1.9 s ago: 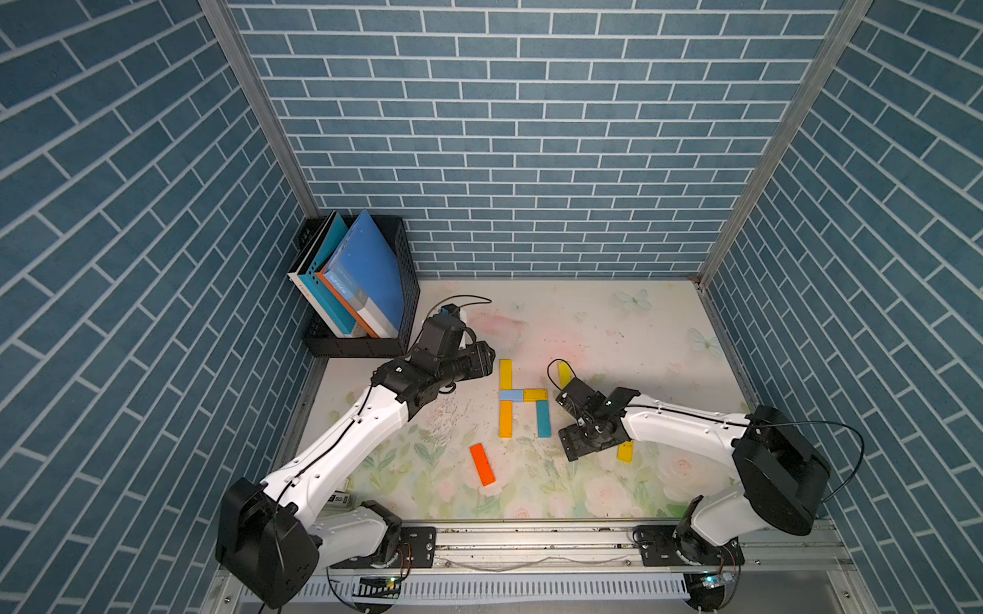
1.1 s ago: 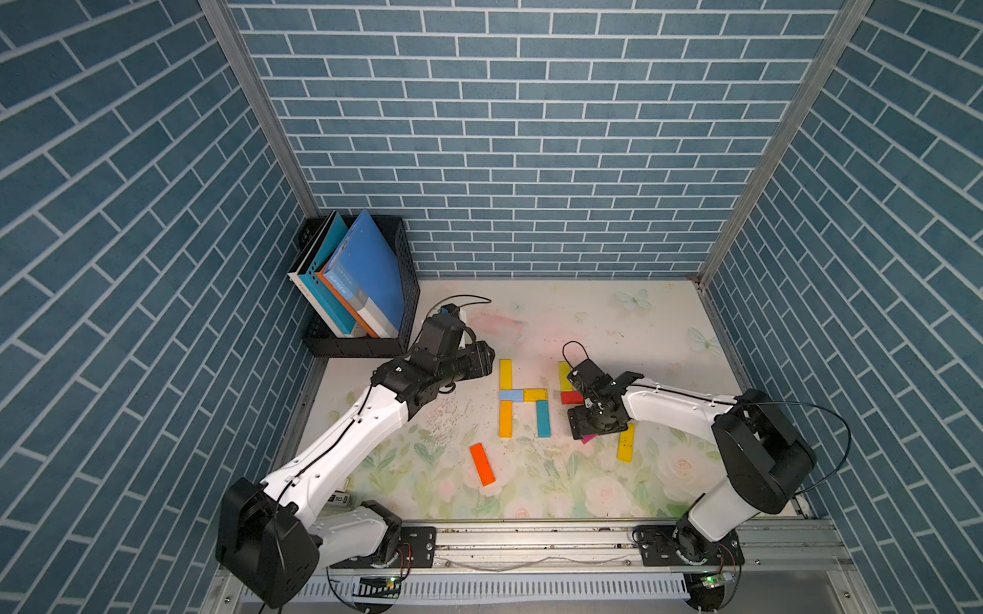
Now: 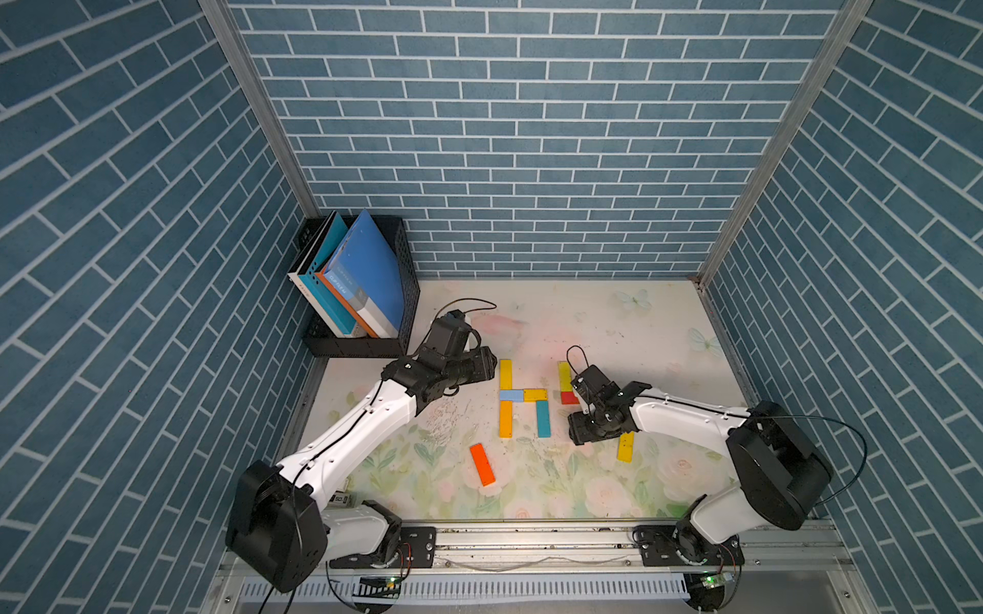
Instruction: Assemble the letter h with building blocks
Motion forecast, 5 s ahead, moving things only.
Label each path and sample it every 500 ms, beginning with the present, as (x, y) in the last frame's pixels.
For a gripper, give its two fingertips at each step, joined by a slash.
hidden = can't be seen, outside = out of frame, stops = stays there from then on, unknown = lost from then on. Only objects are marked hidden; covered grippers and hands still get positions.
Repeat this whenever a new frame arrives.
robot's right gripper: (571, 436)/(593, 432) (571, 436)/(593, 432) (593, 393)/(616, 394) (599, 398)/(621, 399) (591, 392)/(616, 394) (591, 390)/(612, 392) (590, 390)/(611, 392) (589, 393)/(614, 394) (589, 381)/(620, 387) (589, 383)/(612, 391) (584, 383)/(607, 391)

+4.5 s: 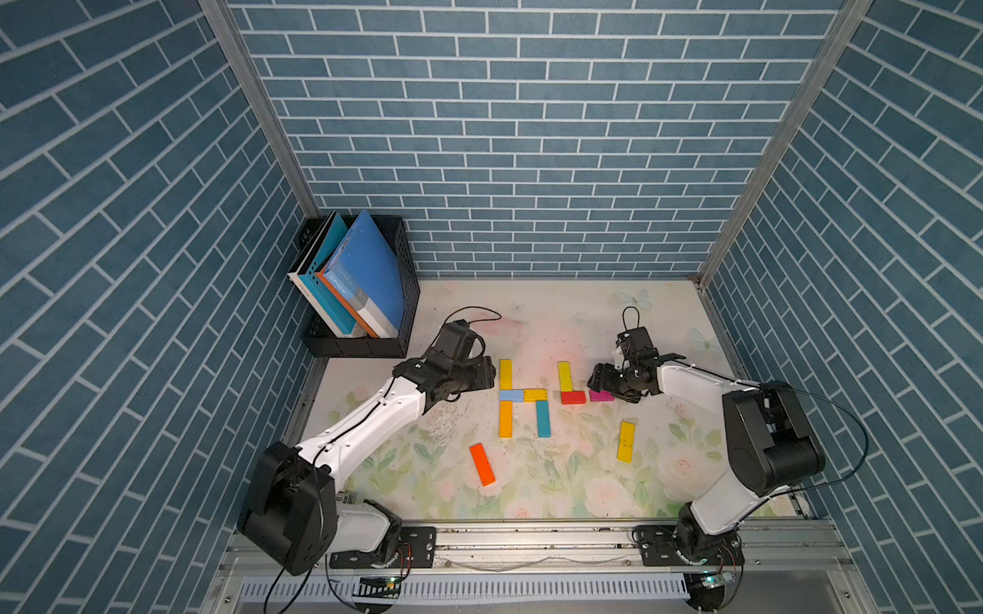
long yellow block: (627, 441) (627, 441) (627, 441) (627, 441) (627, 441) (627, 441) (626, 441) (613, 429) (580, 425) (571, 426) (570, 422)
robot's right gripper: (588, 384)/(612, 392) (584, 383)/(607, 391) (584, 386)/(607, 395) (584, 387)/(607, 396) (586, 385)/(608, 394) (599, 386)/(625, 394) (607, 440)/(633, 448) (615, 430)/(626, 432) (571, 429)/(582, 429) (564, 425)/(574, 424) (560, 420)/(576, 420)

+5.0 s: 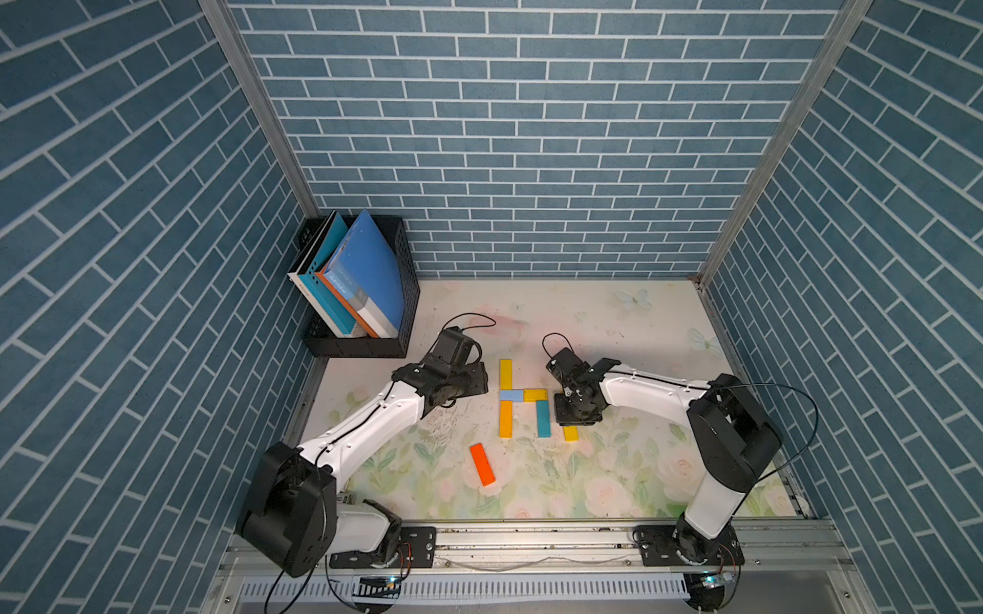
robot's left gripper: (464, 381)/(487, 377) (465, 382)/(487, 378) (465, 382)/(487, 378) (465, 382)/(487, 378) (464, 384)/(487, 380) (465, 384)/(487, 380) (464, 381)/(487, 377) (395, 363)/(417, 348) (397, 382)/(418, 366) stops
robot's right gripper: (561, 420)/(575, 420) (562, 419)/(574, 420) (560, 419)/(578, 420) (563, 419)/(576, 419) (561, 419)/(577, 419) (562, 418)/(576, 418) (558, 410)/(580, 409) (511, 407)/(539, 400) (460, 460)/(482, 448) (472, 473)/(493, 461) (480, 470)/(490, 464)

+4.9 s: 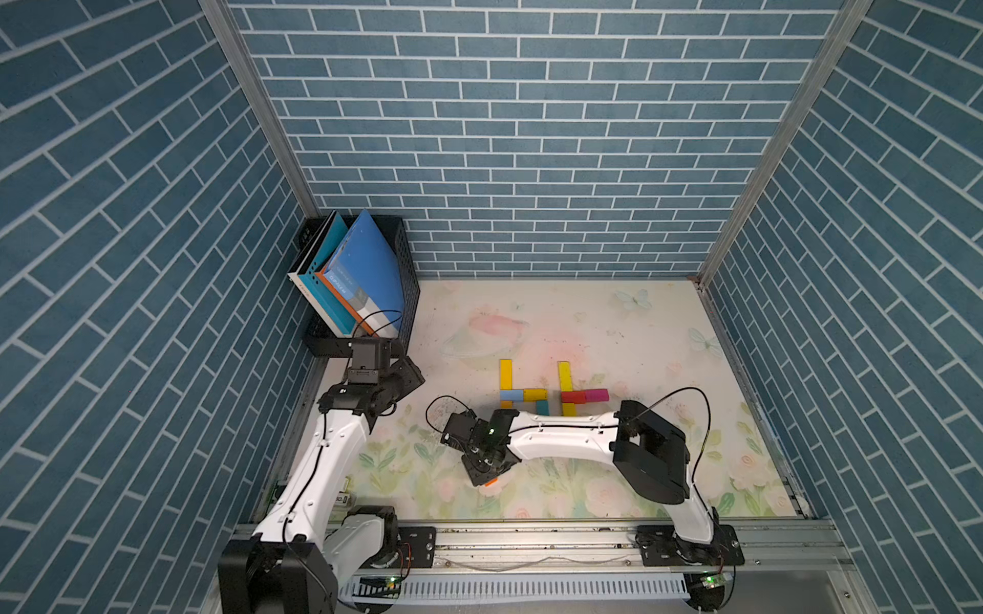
long red-orange block: (485, 467) (575, 438) (619, 426) (611, 426) (607, 421) stops
robot's left gripper: (397, 386)/(419, 371) (422, 390)/(444, 378) (457, 381)/(479, 374) stops
robot's right gripper: (478, 473)/(489, 467) (549, 400)/(560, 399) (624, 444)/(636, 446) (602, 424)/(617, 425) (604, 426)/(614, 426) (603, 427)/(615, 427) (602, 425)/(613, 425) (602, 424)/(612, 425) (592, 407)/(613, 407) (601, 383)/(619, 385) (601, 383)/(618, 385)

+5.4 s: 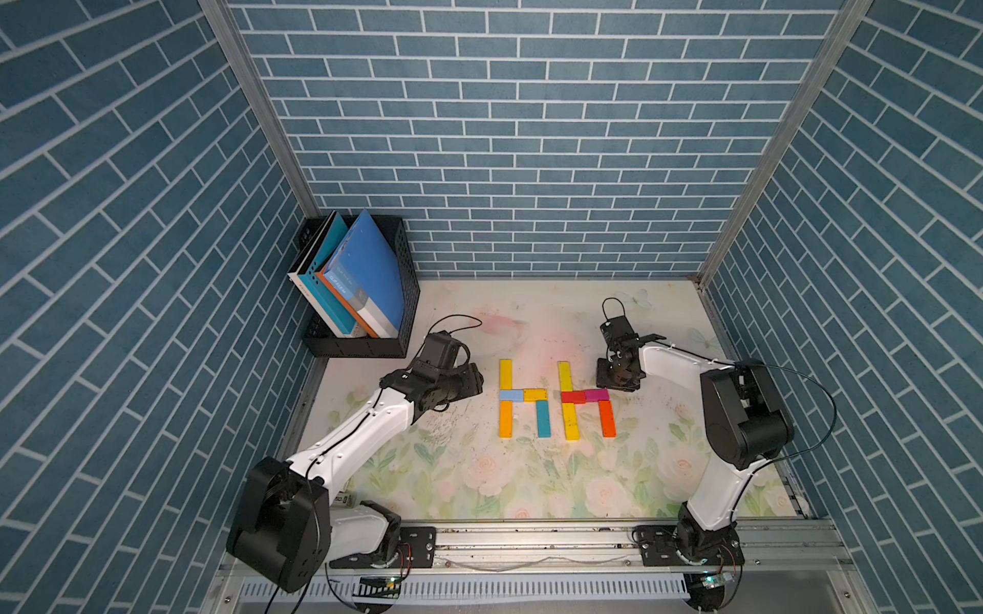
robot's right gripper: (600, 382)/(616, 385) (600, 385)/(616, 387) (601, 386)/(616, 388) (601, 387)/(617, 389) (599, 385)/(623, 389) (597, 413)/(616, 415) (599, 413)/(611, 415) (598, 413)/(609, 414) (595, 413)/(612, 413) (594, 378)/(613, 380) (595, 385)/(613, 386)

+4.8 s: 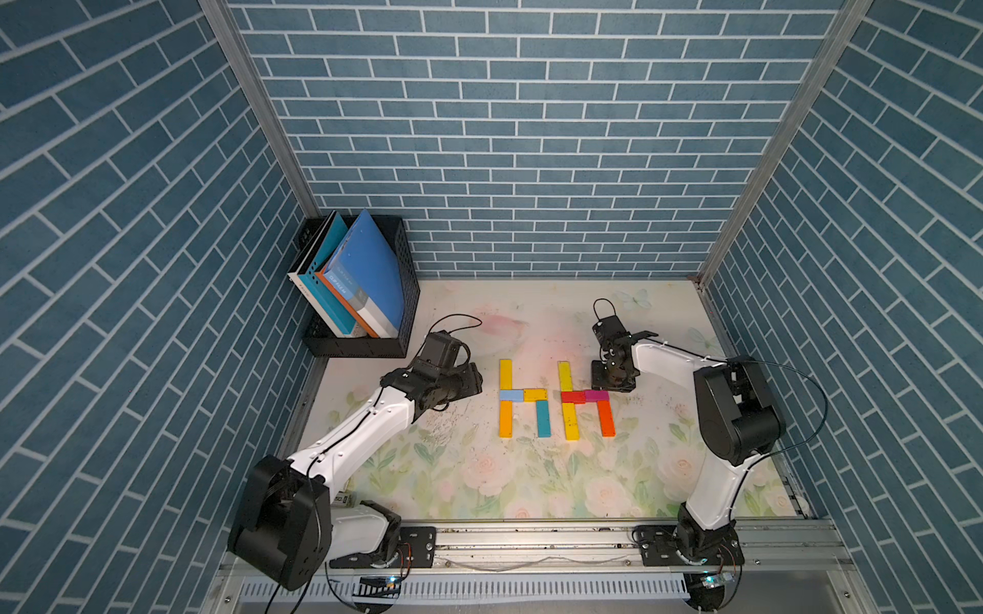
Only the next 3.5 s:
robot's left gripper: (460, 386)/(482, 379) (460, 386)/(482, 379) (460, 386)/(482, 379) (441, 325)/(472, 318) (365, 357)/(403, 344) (369, 373)/(407, 364) (371, 364)/(409, 356) (371, 364)/(409, 356)
robot's right gripper: (594, 386)/(613, 387) (595, 387)/(614, 388) (594, 383)/(613, 384) (619, 324)/(645, 330) (685, 383)/(727, 404) (685, 374)/(725, 389) (650, 368)/(688, 372) (652, 359)/(691, 363)

